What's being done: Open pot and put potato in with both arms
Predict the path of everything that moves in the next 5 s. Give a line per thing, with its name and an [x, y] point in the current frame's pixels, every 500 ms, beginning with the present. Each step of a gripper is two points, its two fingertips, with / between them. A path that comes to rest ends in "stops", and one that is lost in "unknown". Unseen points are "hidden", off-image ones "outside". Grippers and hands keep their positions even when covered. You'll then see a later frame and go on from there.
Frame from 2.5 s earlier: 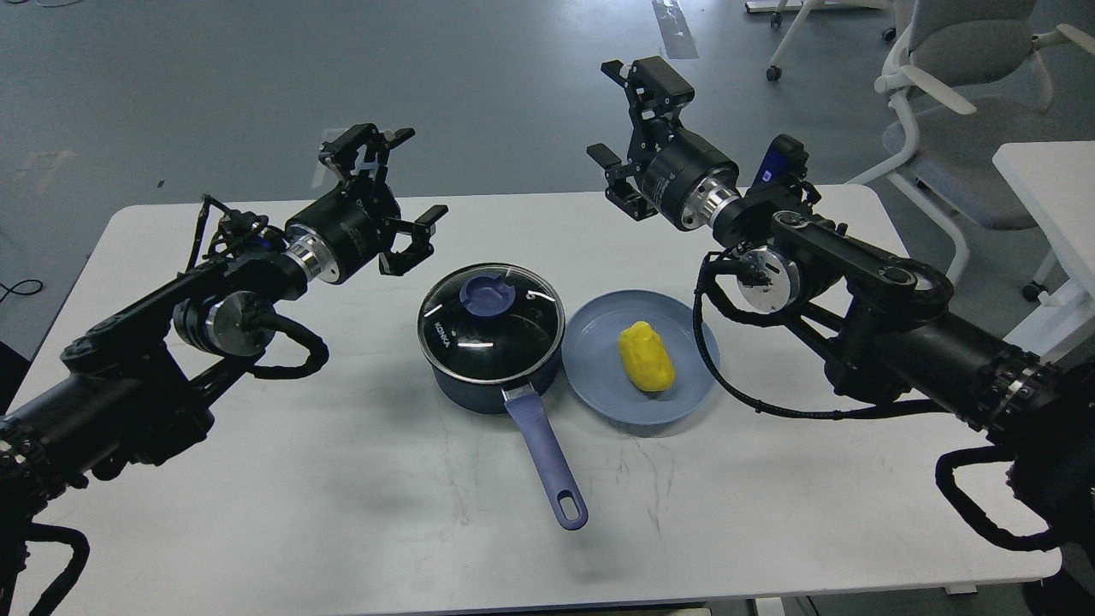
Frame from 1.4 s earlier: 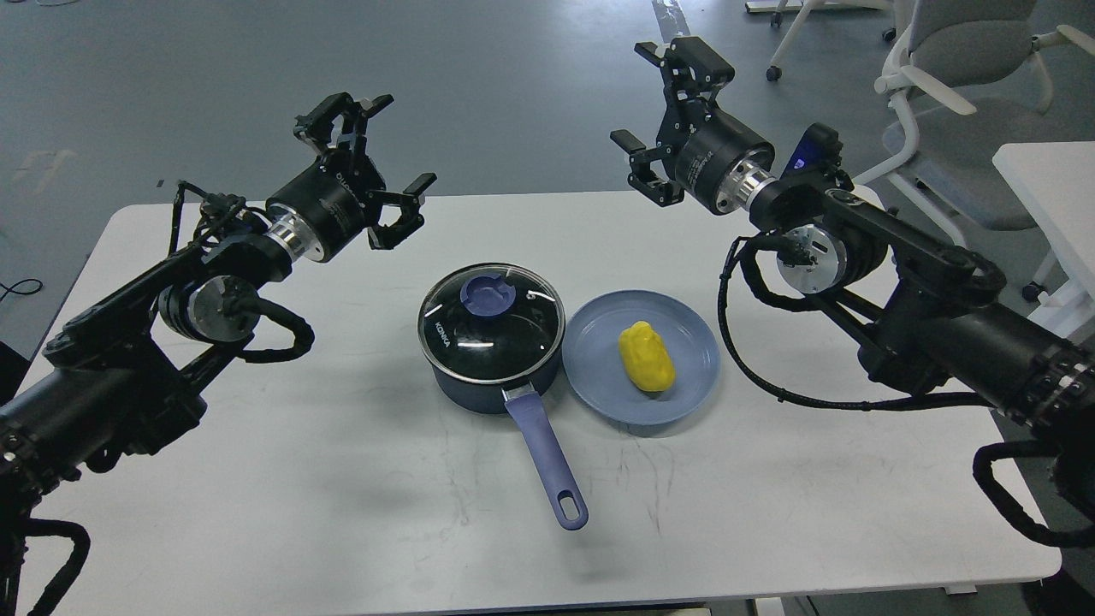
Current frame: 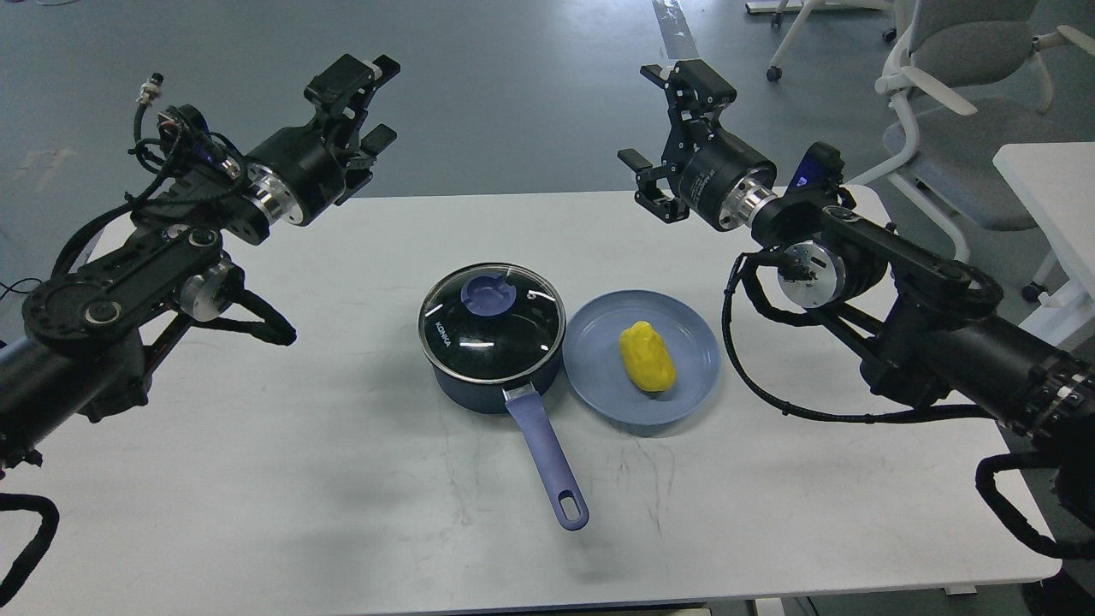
glass lid with blue knob: [491, 320] [490, 320] [490, 320] [491, 320] [491, 320] [491, 320] [491, 320] [491, 320] [492, 305] [494, 284] [496, 262]
robot's left gripper: [383, 50]/[385, 115] [556, 149]/[514, 153] [571, 240]/[525, 190] [548, 285]/[505, 233] [539, 292]/[497, 238] [542, 300]/[500, 246] [523, 311]/[482, 258] [518, 316]/[478, 264] [503, 307]/[484, 284] [507, 310]/[495, 295] [503, 244]/[491, 230]
robot's right gripper: [652, 69]/[627, 146] [711, 59]/[680, 135] [762, 80]/[725, 152] [779, 84]/[741, 156] [779, 71]/[741, 144] [778, 70]/[740, 143] [783, 69]/[744, 142] [783, 74]/[745, 146] [784, 83]/[747, 155] [786, 93]/[750, 164] [788, 92]/[751, 163]

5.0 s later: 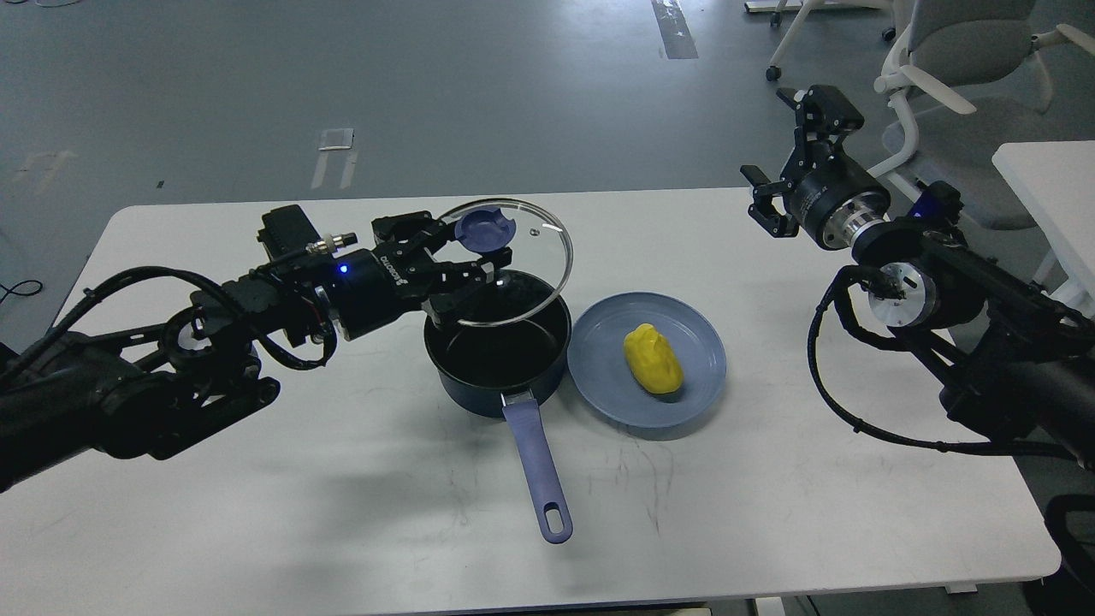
glass lid with blue knob: [496, 262] [337, 264] [296, 342] [284, 368] stops
yellow potato: [652, 359] [652, 359] [652, 359] [652, 359] [652, 359] [652, 359] [652, 359] [651, 358] [648, 333] [608, 285] [496, 284]
robot's left gripper: [500, 240]/[487, 226] [339, 242]/[324, 232] [296, 321]/[281, 314] [299, 358]/[246, 338] [302, 263]/[249, 257] [289, 57]/[314, 135] [355, 124]/[391, 200] [343, 123]/[382, 198] [334, 117]/[373, 192] [332, 119]/[371, 193] [319, 110]/[360, 185]
robot's right gripper: [788, 92]/[751, 163] [789, 87]/[752, 158] [784, 96]/[748, 166] [789, 101]/[753, 171] [780, 95]/[747, 166] [699, 66]/[703, 127] [622, 288]/[663, 257] [625, 340]/[662, 312] [633, 365]/[646, 356] [607, 222]/[619, 212] [474, 318]/[513, 270]

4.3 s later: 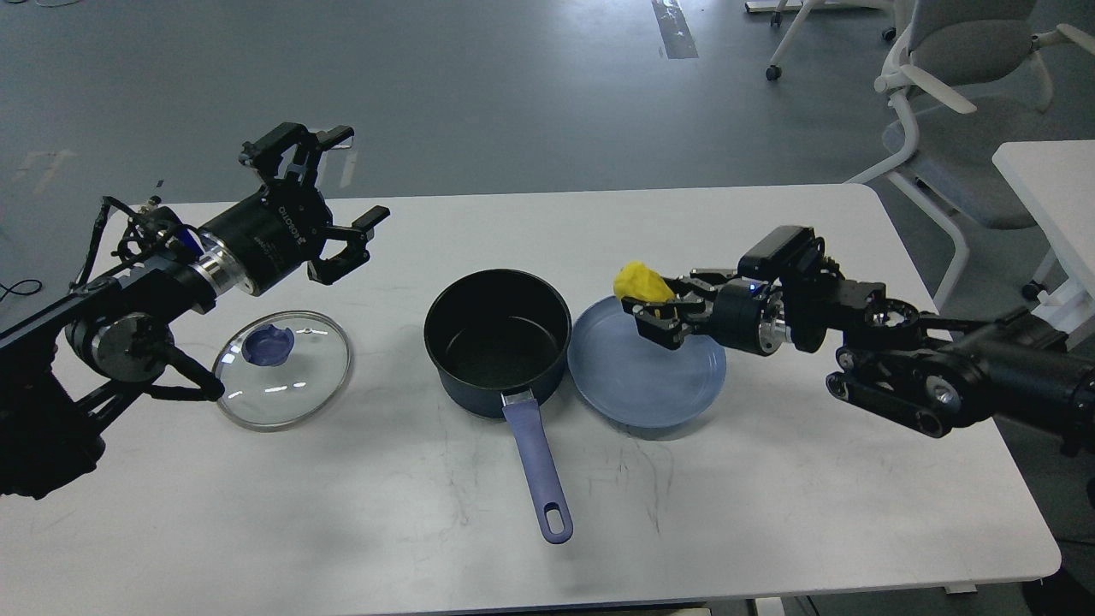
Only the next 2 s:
yellow potato: [643, 286] [531, 284] [512, 308] [512, 343] [510, 351]
robot's left gripper: [334, 121]/[373, 195] [327, 113]/[367, 188] [330, 109]/[372, 184] [301, 117]/[353, 187] [296, 144]/[348, 211]
robot's right gripper: [630, 292]/[641, 283] [475, 300]/[500, 269] [463, 284]/[511, 255] [580, 53]/[574, 127] [588, 114]/[569, 187]

